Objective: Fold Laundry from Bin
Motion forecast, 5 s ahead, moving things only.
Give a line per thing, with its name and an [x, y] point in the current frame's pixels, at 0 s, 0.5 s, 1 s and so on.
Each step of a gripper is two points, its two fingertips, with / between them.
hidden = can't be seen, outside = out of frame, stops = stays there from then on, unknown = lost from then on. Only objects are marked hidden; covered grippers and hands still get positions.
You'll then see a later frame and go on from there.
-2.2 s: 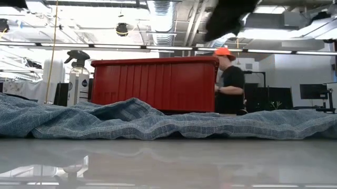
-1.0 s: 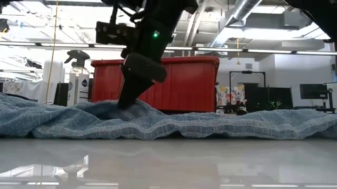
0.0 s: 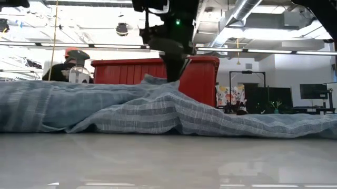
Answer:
robot's left gripper: [25, 2]/outside outside outside outside outside outside outside outside outside outside outside
robot's right gripper: [173, 86]/[174, 85] [147, 38]/[150, 44] outside/[65, 5] [27, 20]/[45, 41] [156, 22]/[153, 35] [186, 5]/[181, 18] [199, 3]/[192, 17] outside/[193, 12] outside/[194, 11] [197, 50]/[195, 52] [205, 104]/[205, 104]

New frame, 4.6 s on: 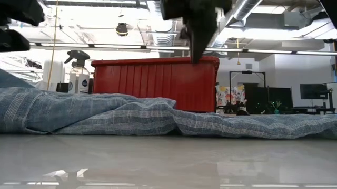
robot's left gripper: outside outside outside [50, 63]/[50, 57] [27, 112]/[27, 114] [4, 113]/[8, 113] outside outside outside outside outside
robot's right gripper: [197, 64]/[196, 64] [206, 110]/[205, 110] [203, 127]/[203, 127] [202, 129]/[202, 129] [202, 129]/[202, 129] [208, 136]/[208, 136] [215, 141]/[214, 141] [213, 141]/[213, 141] [211, 140]/[211, 140] [210, 139]/[210, 139] [208, 95]/[208, 95]

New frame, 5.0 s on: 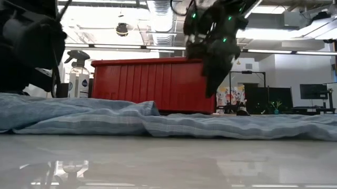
blue plaid garment: [145, 120] [148, 120] [151, 119] [153, 119] [153, 119] [153, 119] [153, 119] [153, 119] [153, 119] [151, 118] [149, 116]
robot's left gripper: outside [42, 122]/[42, 122] [47, 101]/[47, 101] [69, 72]/[69, 72] outside [36, 30]/[34, 25] [56, 100]/[62, 97] [64, 108]/[69, 106] [64, 115]/[68, 113] [80, 93]/[80, 93] [81, 83]/[81, 83]
robot's right gripper: [208, 95]/[208, 95] [210, 95]/[210, 96] [243, 133]/[243, 133] [233, 122]/[233, 122] [207, 55]/[206, 56] [183, 33]/[179, 43] [209, 52]/[203, 58] [208, 58]/[205, 64] [208, 58]/[205, 64] [208, 59]/[206, 63] [211, 62]/[209, 66]

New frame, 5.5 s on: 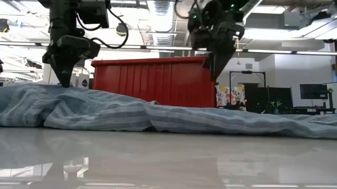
robot's left gripper: [66, 87]/[66, 87] [67, 87]/[67, 87] [61, 86]/[61, 86] [48, 86]/[48, 86] [55, 45]/[55, 45] [6, 57]/[1, 44] outside outside outside [7, 75]/[7, 69] [14, 91]/[18, 85]
robot's right gripper: [217, 75]/[214, 80] [227, 78]/[223, 84] [258, 129]/[258, 130] [283, 150]/[283, 150] [283, 151]/[282, 151] [280, 151]/[279, 152] [277, 150]/[276, 151] [277, 150]/[276, 151] [278, 151]/[277, 152] stops

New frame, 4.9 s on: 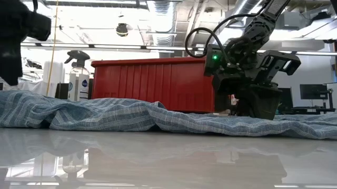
robot's left gripper: [15, 85]/[19, 78] [9, 97]/[14, 91] [3, 96]/[3, 96] outside outside [12, 87]/[15, 85] [1, 104]/[1, 104] outside outside [60, 61]/[60, 61] [40, 79]/[40, 79]
robot's right gripper: [279, 152]/[278, 153] [280, 151]/[279, 152] [280, 151]/[279, 152] [283, 151]/[282, 152] [283, 151]/[282, 152] [283, 152]/[282, 153] [283, 152]/[282, 153] [295, 153]/[294, 153] [295, 153]/[294, 154] [291, 153]/[290, 154] [288, 153]/[287, 154]

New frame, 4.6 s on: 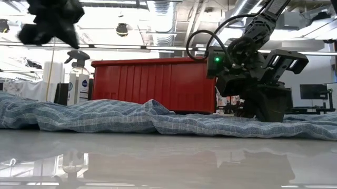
blue plaid garment: [153, 119] [153, 119] [154, 119] [156, 120] [158, 120] [160, 120] [160, 120] [160, 120] [160, 120] [158, 118] [156, 116]
robot's left gripper: [79, 48]/[79, 48] [31, 78]/[31, 78] outside outside [9, 75]/[9, 75] [36, 73]/[36, 73] [44, 77]/[44, 77] [48, 76]/[48, 76] [54, 73]/[54, 73] [55, 73]/[55, 73] [58, 71]/[58, 71]
robot's right gripper: [291, 153]/[289, 154] [289, 153]/[287, 154] [289, 153]/[288, 154] [289, 153]/[287, 154] [286, 143]/[284, 145] [227, 77]/[227, 80] [169, 68]/[171, 79] [157, 104]/[161, 112] [165, 113]/[165, 113] [150, 82]/[150, 82] [137, 63]/[137, 64]

